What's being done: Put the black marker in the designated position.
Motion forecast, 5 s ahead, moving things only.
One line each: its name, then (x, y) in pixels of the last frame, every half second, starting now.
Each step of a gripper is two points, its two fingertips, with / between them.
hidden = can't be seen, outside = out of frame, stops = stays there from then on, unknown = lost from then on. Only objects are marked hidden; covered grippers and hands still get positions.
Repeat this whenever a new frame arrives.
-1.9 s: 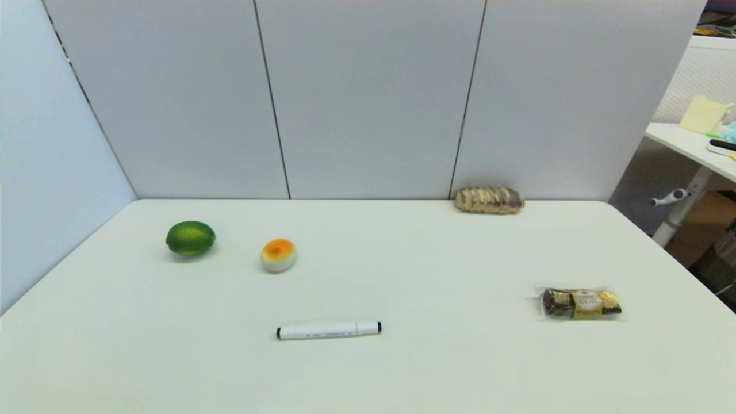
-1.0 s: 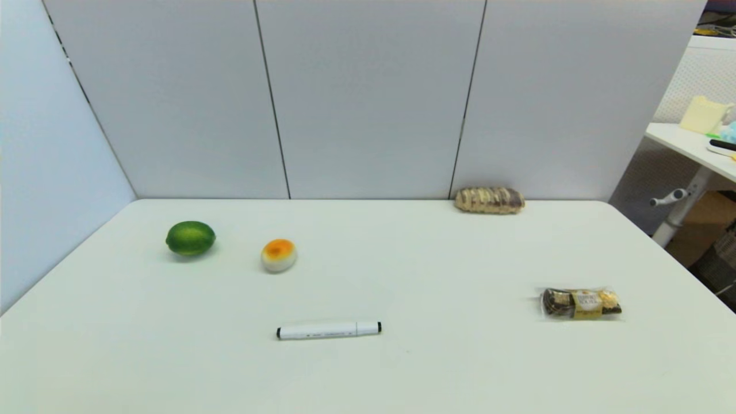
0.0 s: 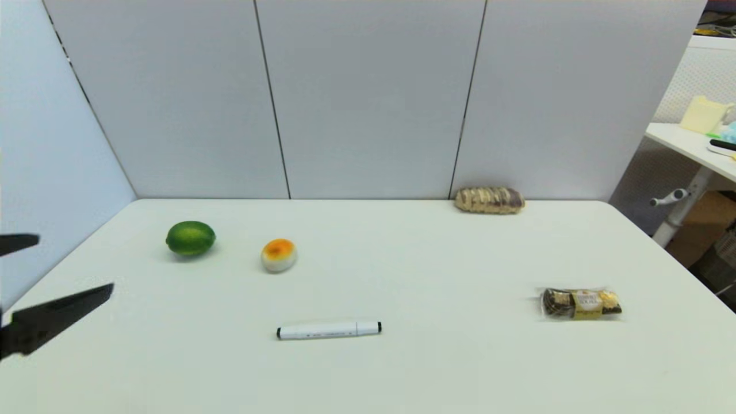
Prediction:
robot's left gripper: (44, 235)/(115, 283) (253, 230)/(270, 288) (302, 264)/(300, 327) (322, 286)/(318, 351) (328, 297)/(323, 359) (333, 296)/(329, 357) stops

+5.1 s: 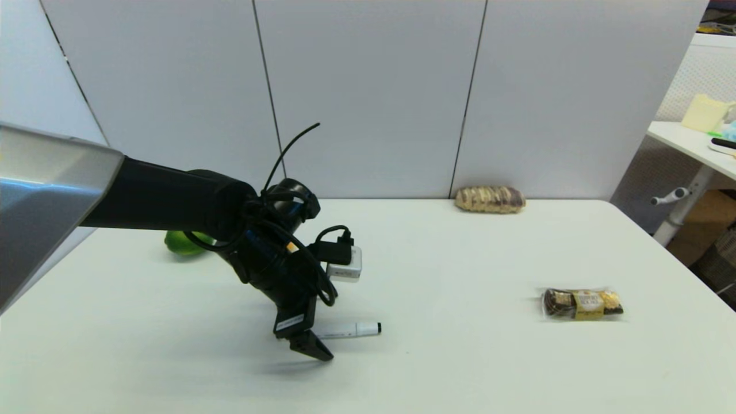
white marker with black ends: (329, 331) (329, 331) (331, 318) (350, 270) (428, 256) (481, 298) (477, 308) (474, 306) stops
robot's left gripper: (337, 296)/(333, 354) (335, 309)/(333, 337) (334, 319)/(334, 325) (355, 265)/(355, 271) (436, 246)/(438, 252) (489, 297)/(491, 304) (482, 305)/(484, 311) stops

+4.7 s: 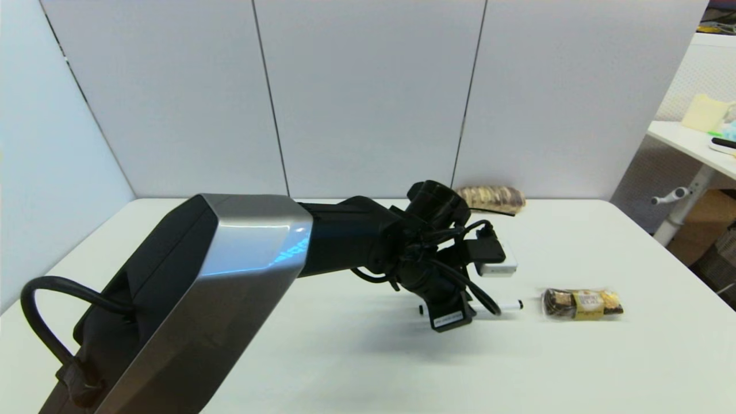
robot's left gripper: (477, 303)/(478, 310) (476, 304)/(478, 311) (475, 303)/(476, 310) (472, 297)/(477, 315) (467, 278)/(480, 323) (420, 221)/(439, 284) (243, 233)/(274, 321) (51, 300)/(115, 372) (21, 377)/outside (9, 380)/outside (6, 393)/outside

